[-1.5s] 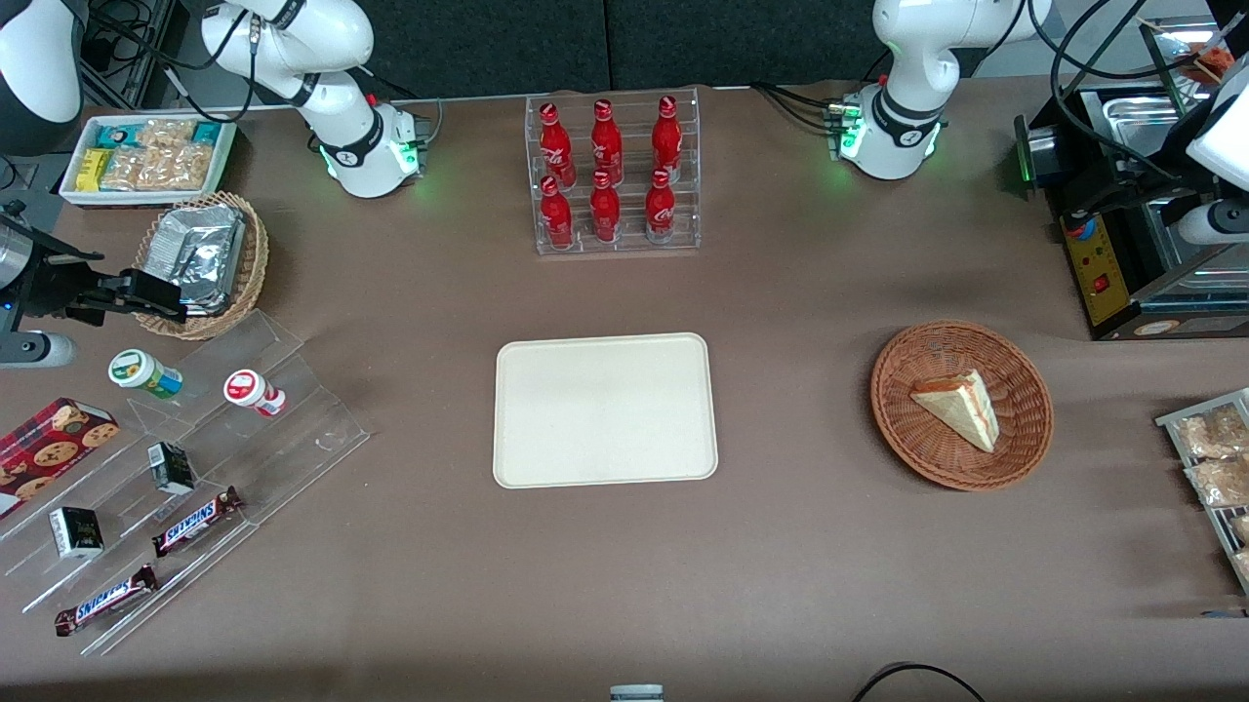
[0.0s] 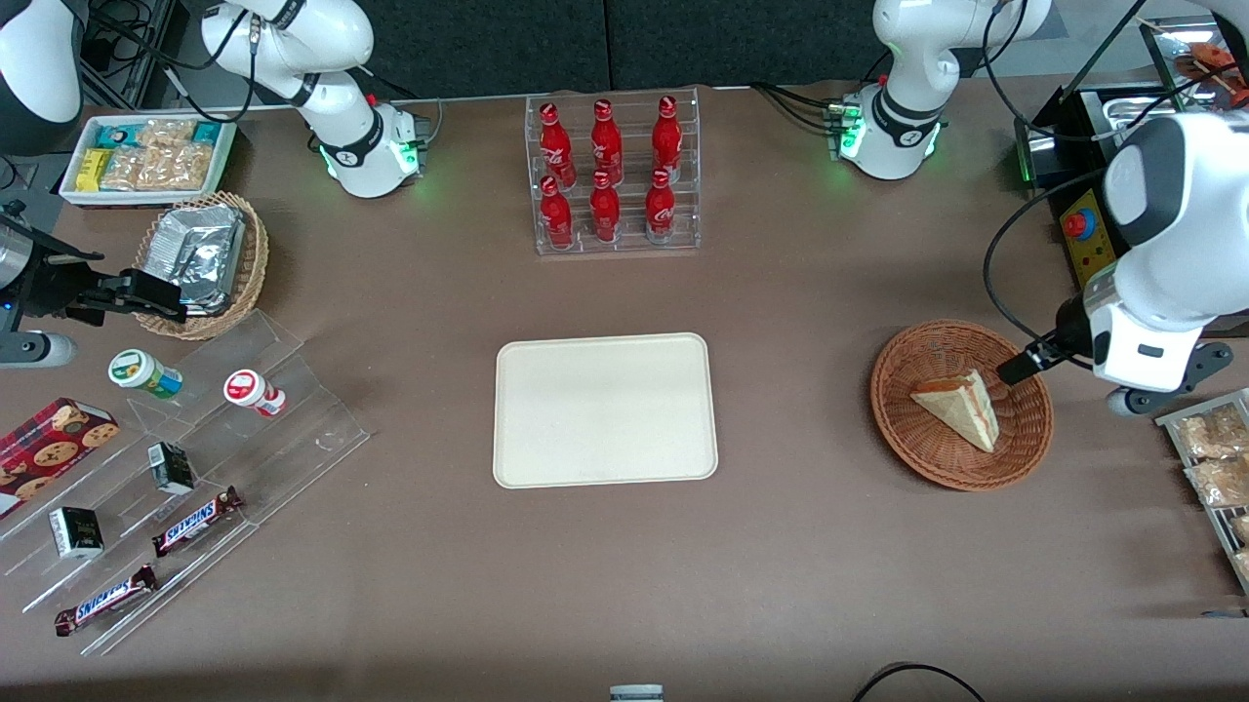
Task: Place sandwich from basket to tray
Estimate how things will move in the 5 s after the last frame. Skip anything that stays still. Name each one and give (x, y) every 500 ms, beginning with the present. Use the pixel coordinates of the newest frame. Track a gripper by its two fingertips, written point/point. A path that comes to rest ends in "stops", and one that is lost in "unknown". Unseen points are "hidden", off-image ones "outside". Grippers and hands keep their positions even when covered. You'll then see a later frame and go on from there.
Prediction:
triangular sandwich: (962, 408) (962, 408) (962, 408) (962, 408) (962, 408) (964, 407) (969, 406) (970, 403) (937, 377) (863, 351) (765, 356)
gripper: (1006, 374)/(1060, 342) (987, 400)/(1025, 360) (971, 397)/(1003, 357) (975, 404)/(998, 363) (958, 413)/(981, 372) (952, 408)/(969, 377) (959, 401)/(964, 392) (971, 385)/(976, 378) (967, 356)/(974, 349) (857, 318)/(867, 312) (753, 314)/(763, 311)

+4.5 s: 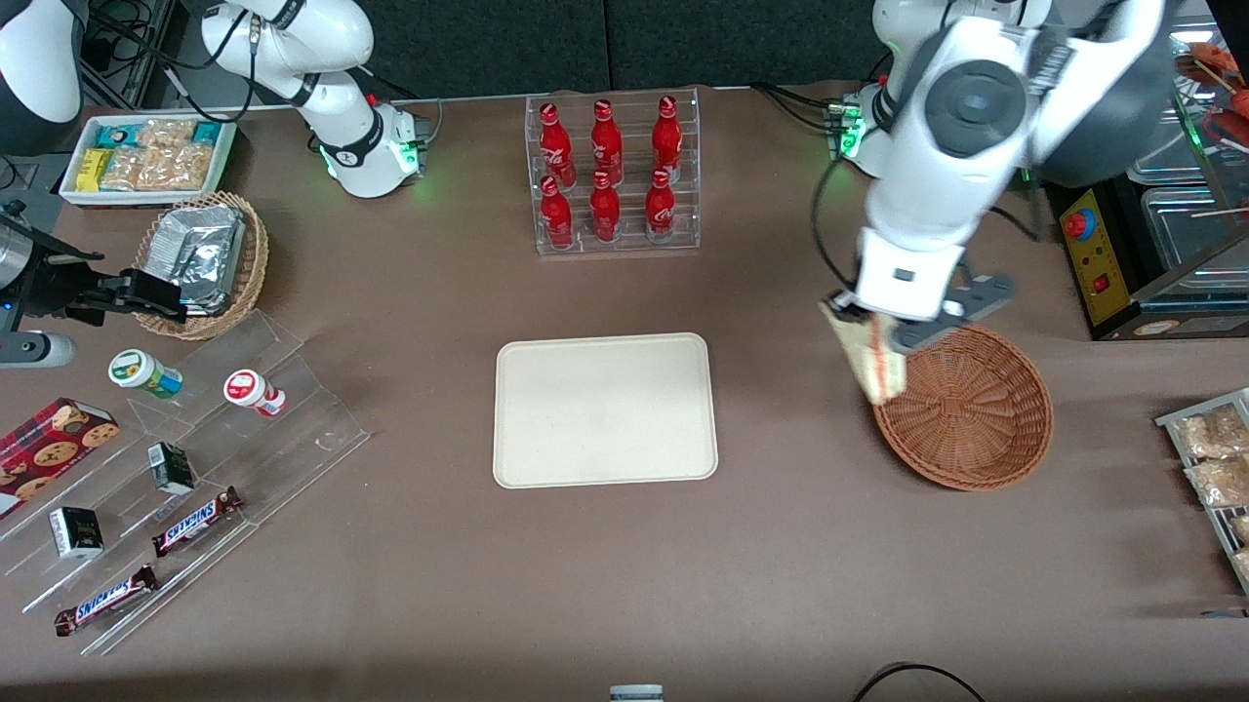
triangular sandwich: (868, 351) (770, 356) (693, 384) (661, 399) (636, 409) stops
gripper: (865, 320)/(874, 315) (758, 313)/(768, 310) (685, 344)/(694, 341) (646, 380)/(655, 378) (634, 385)/(642, 384) (634, 386)/(645, 384) (618, 387)/(658, 383) (616, 378)/(674, 365) (698, 376)/(762, 351) (789, 374)/(859, 349) (923, 344)/(1003, 330)

